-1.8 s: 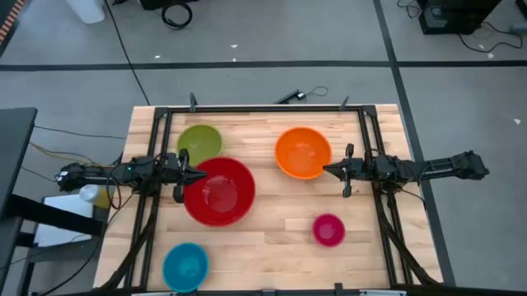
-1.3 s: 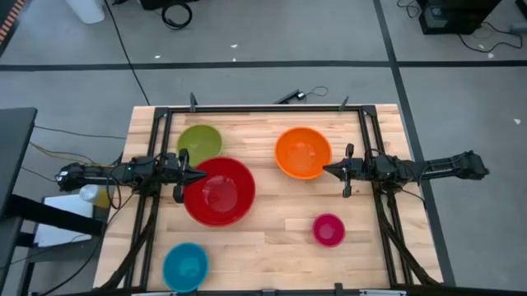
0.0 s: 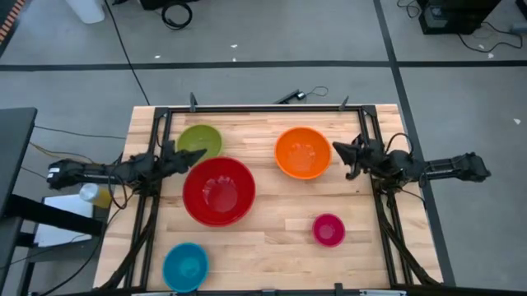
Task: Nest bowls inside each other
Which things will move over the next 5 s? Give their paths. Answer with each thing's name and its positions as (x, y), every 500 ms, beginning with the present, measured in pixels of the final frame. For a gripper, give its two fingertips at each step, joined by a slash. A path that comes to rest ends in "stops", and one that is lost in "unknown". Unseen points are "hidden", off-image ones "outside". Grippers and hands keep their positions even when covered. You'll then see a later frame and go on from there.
orange bowl: (303, 153) (303, 153) (303, 153) (303, 153) (303, 153) (303, 153) (303, 153) (304, 158) (295, 151) (271, 147) (232, 170)
robot's left gripper: (207, 150)/(207, 151) (212, 133)/(212, 133) (217, 126)/(217, 127) (229, 142)/(230, 143) (237, 129)/(239, 131) (256, 117)/(258, 122) (256, 121)/(260, 125) (250, 127)/(255, 131) (252, 128)/(257, 132) (232, 118)/(237, 121) (206, 107)/(211, 110)
robot's right gripper: (332, 143)/(332, 143) (329, 141)/(329, 141) (328, 126)/(328, 126) (303, 131)/(304, 131) (311, 132)/(315, 131) (322, 126)/(330, 125) (326, 146)/(334, 145) (323, 154)/(326, 154) (313, 148)/(314, 148) (290, 135)/(290, 134) (246, 153)/(246, 153)

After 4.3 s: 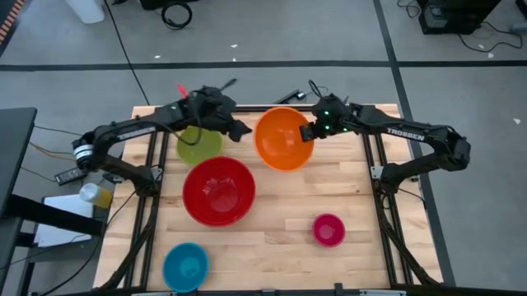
red bowl: (219, 192) (219, 192) (221, 192) (233, 191) (251, 189) (261, 187) stops
orange bowl: (284, 139) (245, 162) (228, 181) (236, 187) (251, 188) (260, 187) stops
robot's left gripper: (246, 127)/(251, 130) (210, 110)/(215, 113) (209, 105)/(214, 108) (212, 111)/(217, 115) (213, 119)/(217, 123) (206, 135)/(211, 139) (203, 138)/(210, 142) (198, 139)/(210, 144) (182, 126)/(194, 130) (181, 127)/(193, 130) (188, 131)/(196, 134)
robot's right gripper: (301, 134)/(301, 134) (261, 145)/(261, 145) (237, 167)/(238, 167) (262, 166)/(262, 166) (275, 163)/(275, 162) (276, 171)/(280, 165) (284, 149)/(290, 141) (300, 153)/(306, 147) (299, 157)/(305, 152) (299, 150)/(305, 145) (298, 144)/(305, 139)

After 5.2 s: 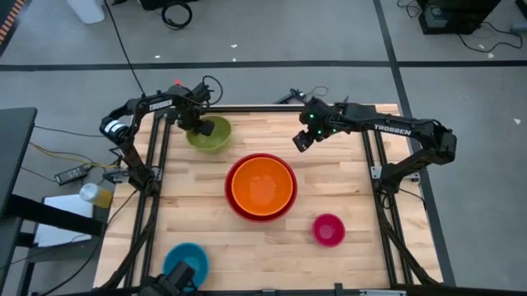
green bowl: (208, 134) (217, 132) (235, 154) (254, 176) (258, 182) stops
robot's left gripper: (191, 132)/(196, 133) (201, 125)/(202, 125) (225, 115)/(225, 115) (252, 152)/(252, 153) (256, 160)/(257, 164) (257, 149)/(261, 158) (251, 155)/(258, 161) (207, 190)/(215, 196) (192, 236)/(197, 246) (184, 247)/(187, 257) (185, 243)/(189, 251)
robot's right gripper: (298, 141)/(304, 137) (297, 139)/(304, 136) (298, 134)/(306, 132) (301, 136)/(308, 136) (293, 148)/(301, 148) (294, 141)/(301, 139) (296, 145)/(303, 140) (297, 146)/(303, 139) (298, 155)/(303, 148) (299, 165)/(304, 158) (299, 175)/(303, 167)

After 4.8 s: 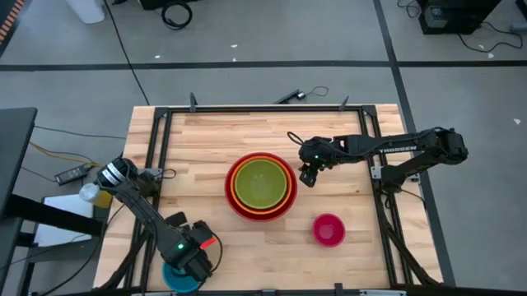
blue bowl: (185, 268) (186, 268) (203, 260) (215, 255) (215, 255) (215, 255) (222, 254) (231, 253) (236, 254) (242, 257) (251, 217)
robot's left gripper: (186, 237)/(190, 246) (181, 244)/(185, 251) (203, 234)/(208, 240) (247, 219)/(252, 224) (220, 203)/(223, 210) (187, 234)/(189, 242) (195, 250)/(197, 257) (209, 246)/(210, 253) (217, 244)/(219, 251) (221, 241)/(222, 247) (223, 240)/(225, 246)
robot's right gripper: (299, 170)/(303, 163) (301, 181)/(305, 173) (301, 182)/(305, 174) (302, 187)/(305, 180) (296, 207)/(300, 200) (277, 226)/(281, 223) (257, 249)/(262, 247) (249, 245)/(258, 241) (252, 247)/(259, 243) (258, 248)/(258, 247) (265, 209)/(266, 209)

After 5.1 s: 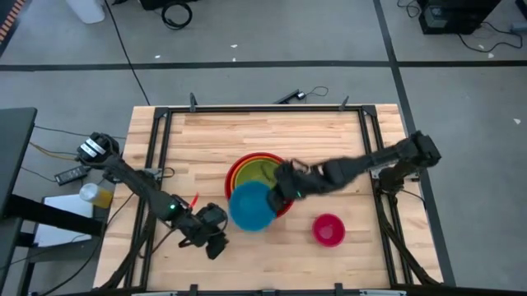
red bowl: (261, 187) (263, 185) (272, 178) stops
orange bowl: (261, 186) (263, 186) (271, 181) stops
green bowl: (260, 184) (264, 187) (271, 183) stops
blue bowl: (253, 206) (265, 189) (271, 183) stops
small pink bowl: (329, 230) (329, 230) (329, 230) (329, 230) (318, 229) (308, 229) (297, 228) (287, 209) (276, 191) (270, 182) (271, 187)
robot's left gripper: (227, 236)/(229, 242) (239, 212)/(244, 216) (246, 195)/(250, 199) (242, 183)/(245, 189) (245, 168)/(248, 174) (239, 171)/(242, 177) (224, 167)/(227, 173) (218, 171)/(221, 177) (216, 172)/(220, 178) (227, 169)/(232, 172) (226, 173)/(231, 176)
robot's right gripper: (269, 192)/(269, 191) (274, 176)/(275, 174) (282, 167)/(285, 161) (322, 199)/(328, 193) (333, 223)/(337, 216) (321, 225)/(326, 221) (304, 221)/(305, 221) (292, 224)/(293, 223) (276, 199)/(277, 198) (277, 166)/(277, 165) (276, 179)/(278, 177)

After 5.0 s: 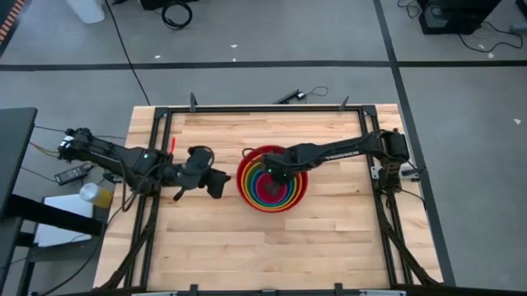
red bowl: (272, 178) (272, 178) (272, 178) (273, 184) (277, 207) stops
orange bowl: (271, 181) (271, 181) (271, 181) (272, 186) (277, 206) stops
green bowl: (271, 183) (271, 183) (271, 183) (272, 187) (277, 207) stops
blue bowl: (271, 185) (271, 185) (271, 185) (272, 190) (277, 208) stops
small pink bowl: (271, 187) (271, 186) (271, 186) (272, 190) (277, 209) stops
robot's left gripper: (226, 173)/(231, 176) (220, 171)/(225, 175) (231, 155)/(236, 160) (237, 167)/(242, 170) (237, 188)/(241, 193) (227, 174)/(231, 177) (236, 127)/(239, 131) (239, 124)/(242, 130) (247, 131)/(250, 135) (221, 120)/(222, 123) (187, 122)/(187, 122)
robot's right gripper: (276, 179)/(278, 177) (281, 170)/(285, 165) (306, 140)/(311, 136) (307, 165)/(311, 161) (311, 187)/(315, 182) (310, 179)/(315, 174) (260, 159)/(260, 153) (255, 186)/(253, 182) (257, 162)/(256, 160) (255, 149)/(255, 148) (248, 157)/(248, 157)

